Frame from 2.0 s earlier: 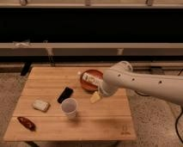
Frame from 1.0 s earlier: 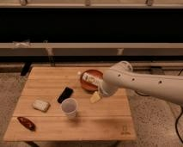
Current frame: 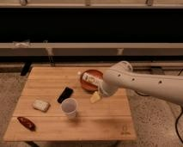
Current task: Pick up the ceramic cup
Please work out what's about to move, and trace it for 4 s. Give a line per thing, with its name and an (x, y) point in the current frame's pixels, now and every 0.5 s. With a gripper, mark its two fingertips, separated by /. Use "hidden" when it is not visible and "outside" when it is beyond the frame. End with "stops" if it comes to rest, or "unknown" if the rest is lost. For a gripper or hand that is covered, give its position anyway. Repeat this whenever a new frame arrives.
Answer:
robot's right gripper: (92, 102)/(108, 94) (92, 102)/(108, 94) (92, 102)/(108, 94) (92, 102)/(108, 94) (90, 104)/(106, 94) (76, 107)/(92, 95) (67, 107)/(82, 94) (69, 108)/(82, 97) (76, 104)/(80, 101)

